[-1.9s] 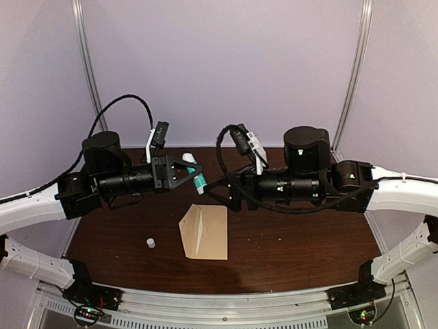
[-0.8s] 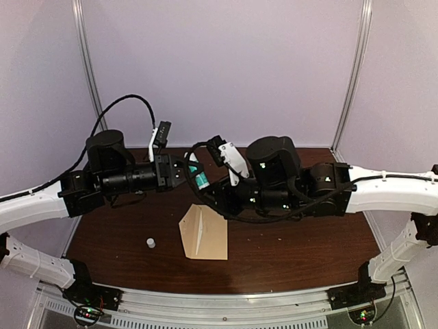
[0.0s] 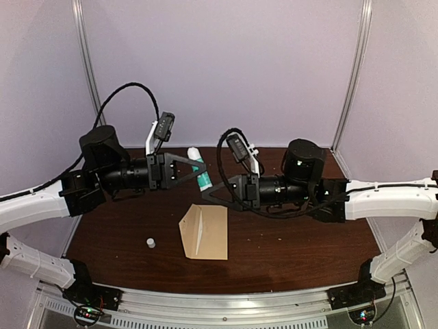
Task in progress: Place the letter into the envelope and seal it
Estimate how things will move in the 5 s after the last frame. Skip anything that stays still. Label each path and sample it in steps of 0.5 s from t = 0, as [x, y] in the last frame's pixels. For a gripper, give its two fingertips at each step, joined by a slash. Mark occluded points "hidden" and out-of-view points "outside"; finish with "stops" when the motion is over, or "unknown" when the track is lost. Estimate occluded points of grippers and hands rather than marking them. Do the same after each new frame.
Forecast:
green and white glue stick: [201, 170] [197, 168] [197, 165] [199, 166] [200, 175] [202, 178] [202, 164] [207, 152] [218, 157] [233, 166] [241, 188]
robot's left gripper: [206, 168]/[206, 168] [204, 164]/[203, 165] [202, 160]/[202, 160] [202, 162]/[202, 163] [200, 162]/[202, 161] [202, 165]/[203, 164] [199, 142]/[199, 141] [204, 133]/[204, 132] [207, 134]/[207, 133] [182, 145]/[189, 139] [172, 202]/[186, 200]
robot's right gripper: [202, 193]/[203, 193] [204, 188]/[203, 188] [199, 178]/[201, 178] [197, 181]/[198, 180] [201, 191]/[203, 190] [203, 193]/[205, 192] [209, 174]/[217, 174] [205, 153]/[210, 157] [203, 146]/[204, 148] [224, 152]/[226, 154] [236, 193]/[240, 194]

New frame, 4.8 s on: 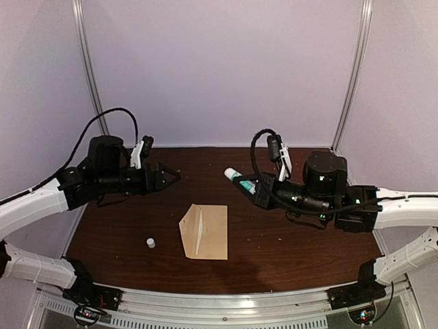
green and white glue stick: [242, 182] [237, 200] [232, 218] [231, 233] [236, 239] [237, 237] [236, 239] [235, 241] [234, 244] [227, 252] [232, 242]
brown envelope: [205, 232] [205, 232] [205, 232] [209, 237] [217, 248] [217, 250] [217, 251] [217, 253] [215, 255] [214, 256] [218, 249]
robot's left gripper: [166, 182]/[180, 177] [172, 216]/[185, 216] [177, 228]/[186, 228] [190, 227]/[190, 227] [201, 238]/[202, 238] [201, 239]/[201, 239] [201, 240]/[201, 240] [202, 241]/[202, 241] [200, 242]/[200, 242] [200, 242]/[200, 242] [208, 232]/[208, 232]
robot's right gripper: [235, 181]/[238, 181] [231, 206]/[235, 206] [224, 221]/[229, 221] [222, 232]/[228, 232] [227, 240]/[232, 239] [227, 238]/[232, 238] [227, 241]/[232, 241] [228, 244]/[233, 243] [226, 249]/[231, 248] [218, 258]/[222, 257] [217, 248]/[222, 247]

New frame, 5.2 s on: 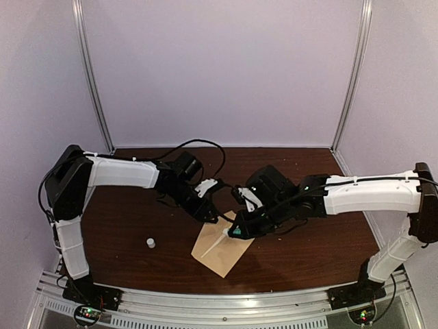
green and white glue stick: [238, 232] [249, 230] [245, 229] [244, 230] [242, 231] [241, 232] [238, 237] [235, 241] [238, 234] [240, 231] [234, 240]
robot's left gripper: [209, 217]/[216, 222] [207, 228]/[212, 231] [214, 250]/[217, 252] [213, 255]/[214, 256] stops
robot's right gripper: [231, 234]/[236, 234] [245, 231]/[249, 230] [238, 232]/[243, 231] [238, 234]/[242, 232] [237, 234]/[241, 233] [236, 237]/[240, 235] [230, 245]/[234, 243] [228, 248]/[232, 246] [233, 239]/[237, 237] [234, 235]/[239, 234] [227, 245]/[231, 244]

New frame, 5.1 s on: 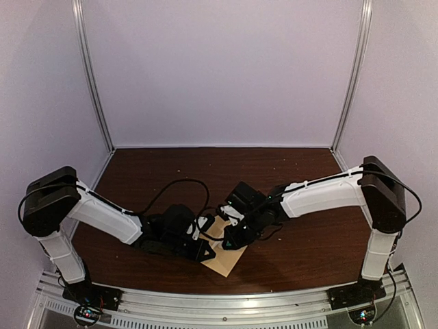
green and white glue stick: [231, 243] [233, 241] [239, 232] [240, 231] [235, 238] [236, 237] [242, 227] [243, 208] [244, 189] [241, 178] [234, 183]
robot's left gripper: [213, 255]/[214, 255] [213, 255]/[214, 255] [213, 255]/[214, 255] [213, 255]/[214, 255] [213, 255]/[214, 255] [213, 255]/[214, 255] [213, 255]/[214, 255] [209, 220]/[216, 221] [193, 187]/[205, 185] [217, 173]/[225, 169] [222, 174]/[226, 171]
robot's right gripper: [225, 248]/[229, 247] [227, 245]/[232, 244] [236, 233]/[240, 232] [235, 234]/[240, 233] [226, 247]/[230, 245] [230, 242]/[235, 241] [237, 233]/[241, 232] [237, 210]/[241, 210] [241, 191]/[244, 191] [232, 179]/[233, 178] [225, 185]/[227, 184]

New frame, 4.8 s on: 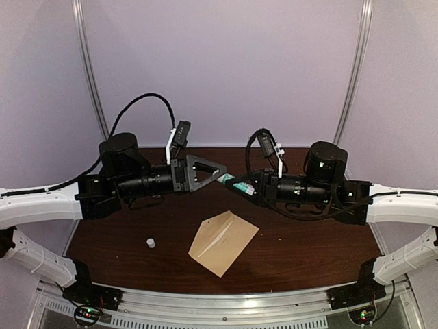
green and white glue stick: [235, 183] [231, 184] [231, 192] [230, 200] [233, 212] [235, 213] [252, 203] [263, 191] stops
robot's left gripper: [221, 173]/[226, 170] [223, 175]/[225, 172] [222, 178]/[224, 176] [222, 191]/[224, 189] [232, 201]/[234, 200] [235, 203]/[237, 202] [209, 196]/[219, 195] [179, 217]/[188, 216] [181, 233]/[188, 233] [186, 237]/[190, 237] [196, 235]/[199, 235]
robot's right gripper: [226, 185]/[228, 184] [223, 186]/[225, 184] [221, 189]/[223, 187] [224, 213]/[229, 205] [223, 225]/[226, 219] [223, 224]/[225, 221] [237, 210]/[239, 207] [246, 195]/[249, 193] stops

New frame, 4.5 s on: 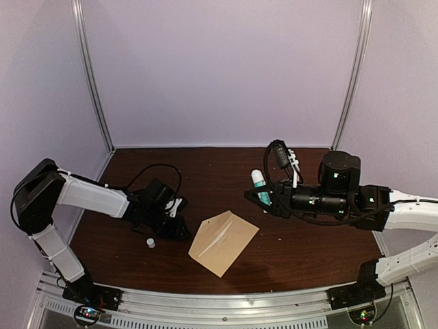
green and white glue stick: [261, 191] [262, 192] [262, 194] [260, 200] [258, 208] [255, 215] [248, 227] [237, 236] [234, 239] [232, 241] [231, 247]
brown envelope: [221, 242] [224, 244] [227, 247] [227, 247] [228, 247] [228, 247] [231, 251] stops
robot's left gripper: [186, 236]/[190, 237] [197, 235]/[200, 236] [212, 234]/[214, 234] [222, 239]/[223, 240] [224, 243]/[224, 243] [221, 247]/[221, 247] [224, 253]/[225, 253] [223, 253]/[223, 253] [221, 253]/[221, 253] [220, 264]/[220, 264] [220, 264]/[220, 264]
robot's right gripper: [245, 194]/[248, 193] [247, 193]/[250, 192] [247, 196]/[250, 195] [245, 207]/[248, 206] [243, 214]/[247, 214] [243, 219]/[247, 219] [237, 231]/[241, 230] [227, 238]/[230, 238] [224, 243]/[228, 243] [224, 244]/[228, 244] [221, 253]/[224, 253]

